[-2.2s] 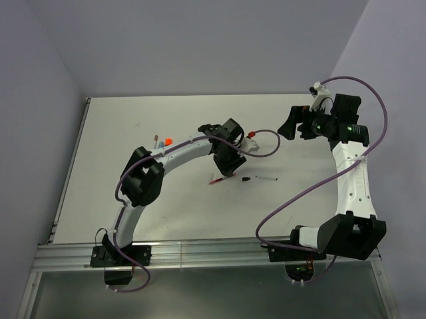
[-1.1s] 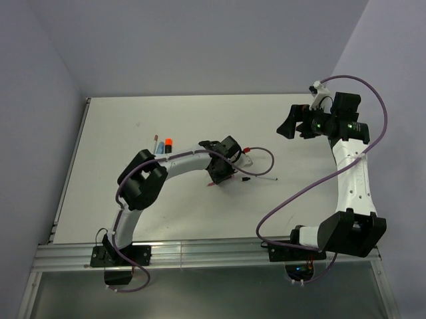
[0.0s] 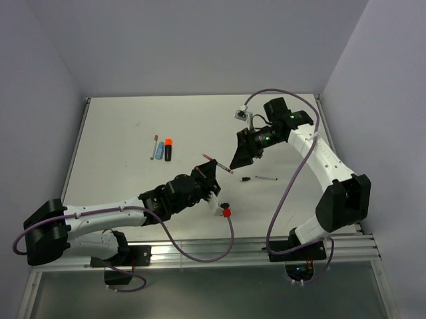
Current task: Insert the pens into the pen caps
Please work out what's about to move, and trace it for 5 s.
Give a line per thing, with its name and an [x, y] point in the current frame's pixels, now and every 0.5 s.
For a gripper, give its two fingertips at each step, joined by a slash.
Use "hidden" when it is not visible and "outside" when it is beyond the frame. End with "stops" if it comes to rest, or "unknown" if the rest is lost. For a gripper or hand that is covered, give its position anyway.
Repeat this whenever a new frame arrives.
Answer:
red pen: [218, 163] [221, 160] [227, 154] [250, 129] [278, 117] [280, 120] [282, 116] [280, 104] [259, 89] [228, 109] [224, 112]
clear pen cap: hidden hidden hidden hidden [212, 173] [212, 173] [210, 172] [203, 150] [186, 66] [211, 88] [212, 88]
robot's left gripper: [215, 162]/[215, 162] [220, 159]/[220, 159] [220, 161]/[220, 161] [209, 139]/[209, 158] [200, 149]/[210, 158] [205, 168]/[214, 171] [207, 169]/[211, 171] [210, 158]/[210, 158] [181, 50]/[181, 50] [211, 79]/[211, 79] [211, 78]/[211, 78]
robot's right gripper: [230, 168]/[236, 162] [224, 175]/[226, 173] [224, 176]/[224, 175] [244, 146]/[245, 146] [272, 129]/[274, 129] [274, 132]/[276, 132] [276, 132]/[278, 132] [277, 112]/[279, 111] [244, 102]/[244, 101] [218, 125]/[218, 124] [217, 128]/[217, 127]

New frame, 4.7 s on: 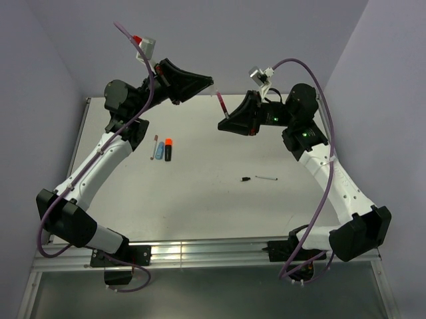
red pen: [225, 111] [224, 114] [223, 115] [223, 114] [222, 112] [221, 112] [222, 115] [215, 102] [219, 116] [219, 115] [221, 110]
robot's left gripper: [211, 79]/[211, 79] [210, 77]/[210, 77] [210, 76]/[210, 76] [211, 80]/[211, 80] [213, 83]/[213, 83] [210, 83]/[210, 83] [213, 99]/[213, 99] [209, 75]/[209, 75] [216, 92]/[216, 92] [210, 90]/[210, 90] [212, 94]/[212, 95]
robot's right gripper: [218, 126]/[217, 125] [217, 128]/[217, 127] [217, 130]/[217, 128] [217, 130]/[217, 129] [215, 127]/[216, 126] [215, 124]/[215, 123] [219, 139]/[218, 138] [208, 114]/[208, 113] [212, 130]/[212, 129] [213, 127]/[213, 126] [213, 126]/[213, 125]

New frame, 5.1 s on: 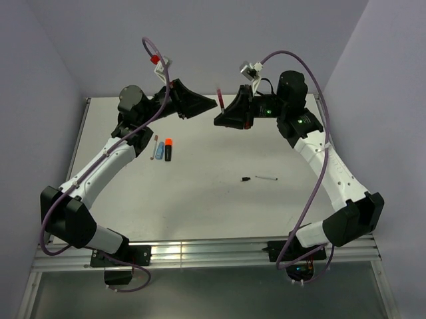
red pen: [222, 108] [221, 107] [210, 108] [185, 115] [161, 124] [140, 148] [145, 150] [148, 150] stops
clear pen cap: [218, 87] [218, 86] [208, 89] [185, 96] [162, 108] [142, 138] hidden hidden [152, 140] stops
robot's left gripper: [214, 101]/[215, 102] [214, 105]/[214, 107] [217, 103]/[217, 105] [219, 104]/[219, 104] [160, 121]/[160, 121] [143, 145]/[144, 145] [149, 147]/[150, 147] [150, 146]/[151, 146] [149, 147]/[152, 146] [134, 113]/[147, 113] [169, 109]/[180, 115]
robot's right gripper: [213, 122]/[213, 120] [212, 120]/[212, 119] [208, 123]/[208, 122] [208, 125]/[208, 122] [232, 129]/[242, 119] [238, 132]/[250, 123] [238, 133]/[250, 124] [238, 133]/[250, 124] [239, 134]/[251, 124] [249, 145]/[264, 133] [269, 175]/[275, 166]

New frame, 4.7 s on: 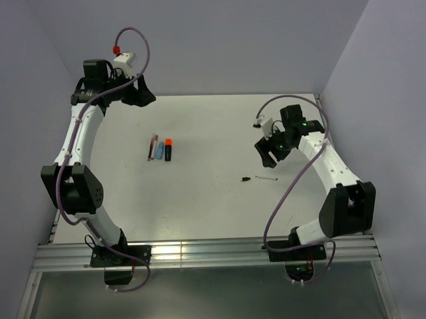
white marker pen: [266, 177] [266, 177] [266, 172] [263, 166] [233, 136] [223, 139] [223, 136] [226, 136] [252, 133] [282, 131] [292, 132]
robot's left gripper: [142, 95]/[156, 99] [167, 108]/[178, 113] [168, 108]/[179, 113] [172, 107]/[183, 111] [200, 123]/[208, 127] [219, 130]/[223, 132] [224, 130]/[224, 130] [227, 129]/[227, 129] [220, 123]/[228, 130] [233, 166]/[239, 177] [241, 171]/[244, 181]
robot's right gripper: [264, 165]/[274, 154] [269, 176]/[274, 169] [271, 180]/[273, 177] [269, 171]/[269, 171] [234, 143]/[234, 143] [224, 145]/[224, 145] [222, 149]/[223, 144] [222, 147]/[222, 147] [244, 144]/[244, 143] [282, 142]/[283, 142] [285, 143]/[287, 143]

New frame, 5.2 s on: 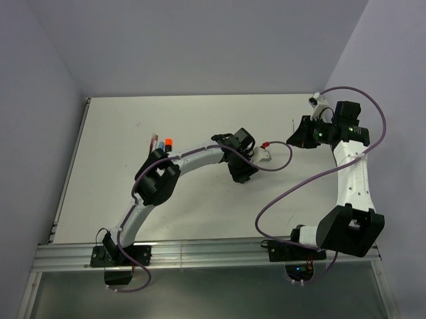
white marker pen: [294, 131] [295, 131] [282, 128] [248, 147] [227, 171] [224, 171] [224, 175] stops
black pen cap: [246, 179] [244, 177] hidden [202, 150] [197, 153] [206, 162] [209, 163] [209, 165] [209, 165] [210, 167] [211, 169]
robot's left gripper: [240, 173]/[243, 183] [243, 177]/[243, 178] [218, 173]/[218, 173] [193, 149]/[193, 149] [193, 150]/[193, 150] [203, 162]/[203, 162] [206, 160]/[206, 161] [205, 163]/[205, 163] [206, 163]/[206, 163] [207, 165]/[207, 165] [206, 168]/[206, 168]
robot's right gripper: [288, 141]/[289, 141] [289, 141]/[290, 141] [286, 132]/[287, 132] [240, 162]/[241, 162] [231, 184]/[231, 183] [229, 182]/[229, 181] [230, 186]/[230, 185] stops

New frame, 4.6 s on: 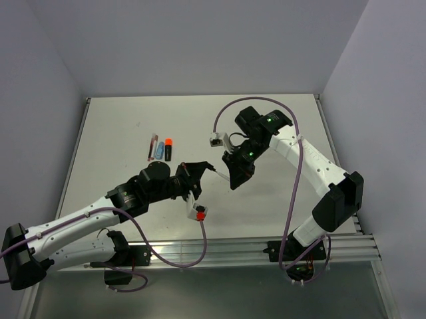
white marker pen: [226, 177] [225, 177] [225, 177] [225, 176] [226, 176] [226, 179] [226, 182] [221, 179] [220, 159] [231, 125] [224, 110]
black pen cap: [210, 167] [212, 169] [213, 170] [213, 170] [214, 171] [214, 175] [213, 178] [209, 173] [209, 150] [225, 111] [221, 96]
robot's left gripper: [206, 165]/[206, 165] [207, 168]/[207, 168] [209, 168]/[209, 168] [210, 170]/[210, 170] [210, 171]/[210, 171] [211, 175]/[211, 175] [211, 178]/[211, 178] [209, 176]/[209, 176] [216, 177]/[212, 182] [195, 105]/[204, 119] [214, 108]/[218, 111]
robot's right gripper: [231, 188]/[232, 187] [231, 188]/[232, 187] [230, 187]/[231, 186] [232, 187]/[232, 186] [232, 185]/[233, 184] [234, 185]/[235, 183] [233, 190]/[233, 189] [230, 192]/[230, 191] [221, 174]/[221, 173] [228, 133]/[228, 132] [219, 123]/[219, 122]

